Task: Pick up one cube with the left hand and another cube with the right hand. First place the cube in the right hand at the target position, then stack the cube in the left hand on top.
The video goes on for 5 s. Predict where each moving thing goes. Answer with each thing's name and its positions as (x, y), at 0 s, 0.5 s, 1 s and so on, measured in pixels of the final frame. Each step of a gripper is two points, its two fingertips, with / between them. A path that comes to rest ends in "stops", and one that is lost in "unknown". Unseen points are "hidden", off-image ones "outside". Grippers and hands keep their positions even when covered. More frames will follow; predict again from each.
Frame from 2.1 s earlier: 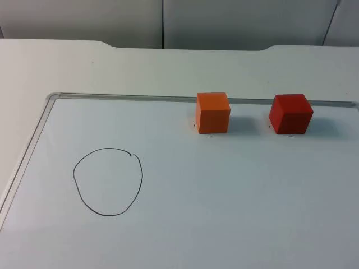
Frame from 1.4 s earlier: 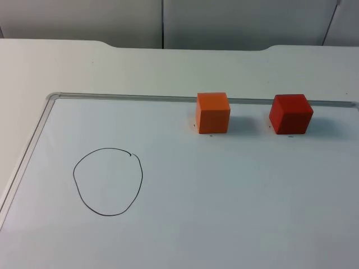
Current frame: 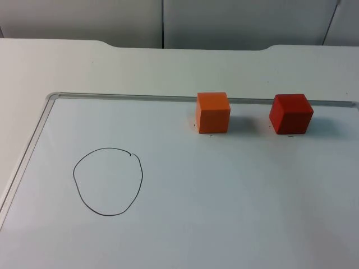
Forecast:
right gripper: outside outside (260, 119)/(317, 121) (265, 120)/(313, 121) (271, 121)/(308, 121) outside outside outside outside outside outside

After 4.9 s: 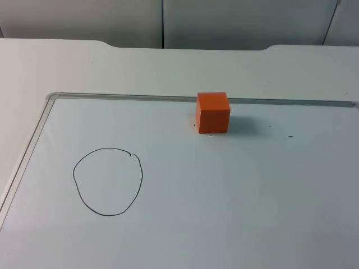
orange cube: (213, 113) (213, 113) (213, 113) (213, 113) (213, 113) (213, 113) (213, 113) (213, 113) (212, 113) (205, 98) (192, 67)
left gripper: outside outside (230, 68)/(179, 45) (229, 84)/(188, 60) (228, 106)/(199, 80) (225, 126)/(207, 98) (226, 132)/(209, 102) (227, 137)/(209, 106) (224, 134)/(210, 110) (217, 114)/(204, 97) (209, 83)/(192, 66)

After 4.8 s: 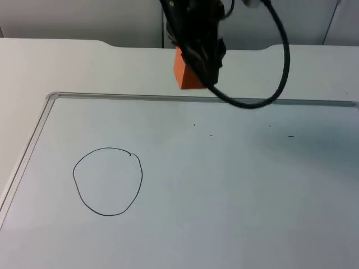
red cube: hidden hidden hidden hidden hidden (120, 33) (120, 103) (114, 156) (105, 166) stops
right gripper: outside outside outside outside outside (103, 55)/(136, 27) (106, 124)/(136, 98) (104, 176)/(130, 151) (95, 188)/(122, 161) (96, 191)/(122, 164) (96, 192)/(122, 164)

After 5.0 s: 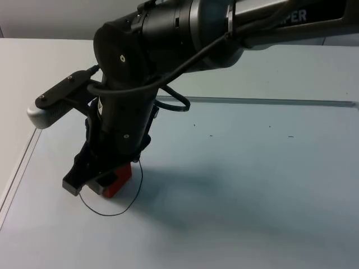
orange cube: hidden hidden hidden hidden hidden (63, 67) (74, 100) (87, 123) (95, 129) (98, 134) (102, 140)
left gripper: outside outside outside outside outside (94, 81)/(45, 57) (103, 115)/(58, 91) (114, 137)/(72, 113) (120, 141)/(81, 119) (122, 147)/(83, 125) (125, 154)/(86, 132)
right gripper: (96, 192)/(122, 164) (86, 188)/(132, 146) outside outside outside outside outside outside outside outside outside

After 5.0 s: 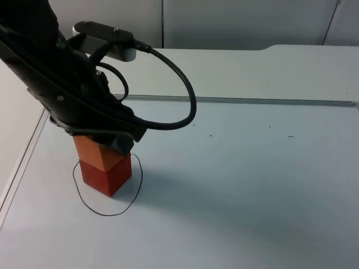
orange cube: (102, 140) (101, 142) (101, 147) stops
left gripper: (125, 154)/(86, 132) (125, 155)/(85, 132) (127, 157)/(75, 127) outside outside outside outside outside outside outside outside

